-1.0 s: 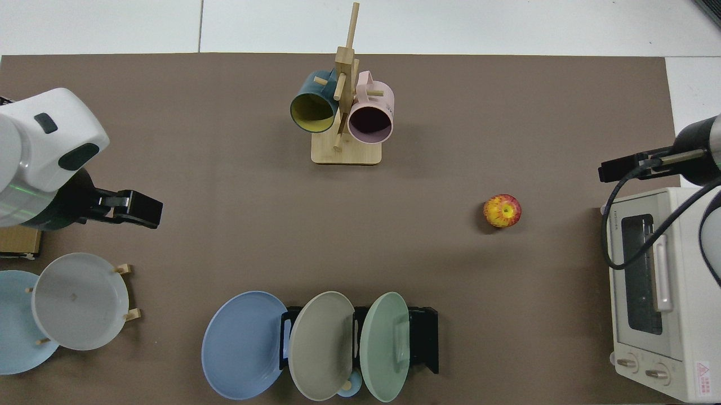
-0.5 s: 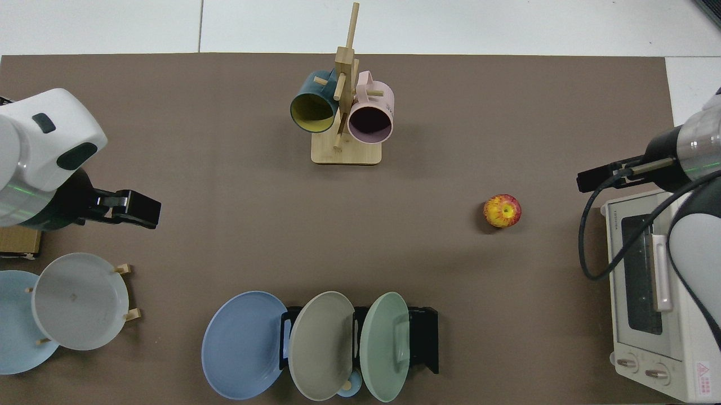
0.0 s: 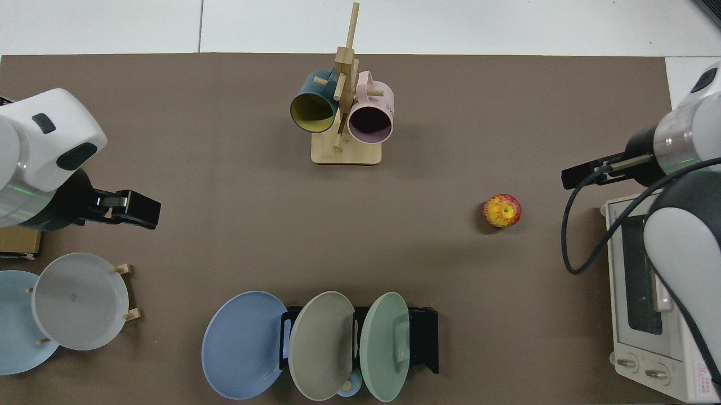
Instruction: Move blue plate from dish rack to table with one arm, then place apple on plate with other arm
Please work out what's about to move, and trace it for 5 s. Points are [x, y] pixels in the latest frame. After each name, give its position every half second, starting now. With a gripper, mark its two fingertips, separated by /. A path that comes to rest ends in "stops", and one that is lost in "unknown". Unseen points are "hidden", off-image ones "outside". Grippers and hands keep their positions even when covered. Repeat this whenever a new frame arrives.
blue plate: [244, 344] [244, 344] [244, 344] [244, 344] [244, 344] [245, 344] [241, 341] [212, 322] [214, 285] [290, 227] [346, 221]
red-yellow apple: [502, 210] [502, 210] [502, 210] [502, 210] [503, 210] [509, 205] [526, 192] [540, 191] stops
robot's left gripper: [151, 224]/[84, 221] [153, 227]/[87, 225] [168, 261]/[106, 256] [207, 293]/[158, 286] [223, 328]/[181, 318] [236, 345]/[207, 337] [222, 345]/[216, 343] [176, 319]/[169, 318] [185, 271]/[179, 271] [258, 232]/[254, 233] [323, 228]/[319, 229]
robot's right gripper: [587, 164]/[536, 174] [537, 166]/[491, 174] [526, 189]/[485, 195] [524, 202]/[486, 207] [515, 208]/[484, 212] [520, 196]/[488, 201] [543, 187]/[506, 193] [554, 185]/[516, 192] stops

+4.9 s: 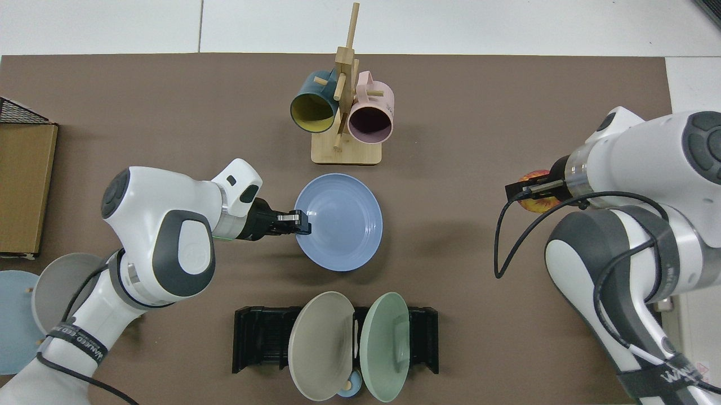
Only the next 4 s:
blue plate: [338, 222] [368, 218] [376, 219] stops
red-yellow apple: [540, 191] [539, 191] [536, 193] [488, 199] [426, 211] [387, 223] [381, 226] stops
robot's left gripper: [312, 228]/[307, 229] [344, 225]/[339, 226] [349, 223]/[332, 226] [273, 225]/[251, 226] [192, 230]/[137, 223] [157, 223]/[90, 215] [145, 220]/[78, 214] stops
robot's right gripper: [554, 185]/[515, 193] [553, 186]/[515, 193] [552, 188]/[514, 195] [525, 191]/[488, 199] [436, 205]/[400, 210] [396, 224]/[364, 226] [401, 219]/[361, 222] [456, 188]/[411, 193] [565, 173]/[515, 185]

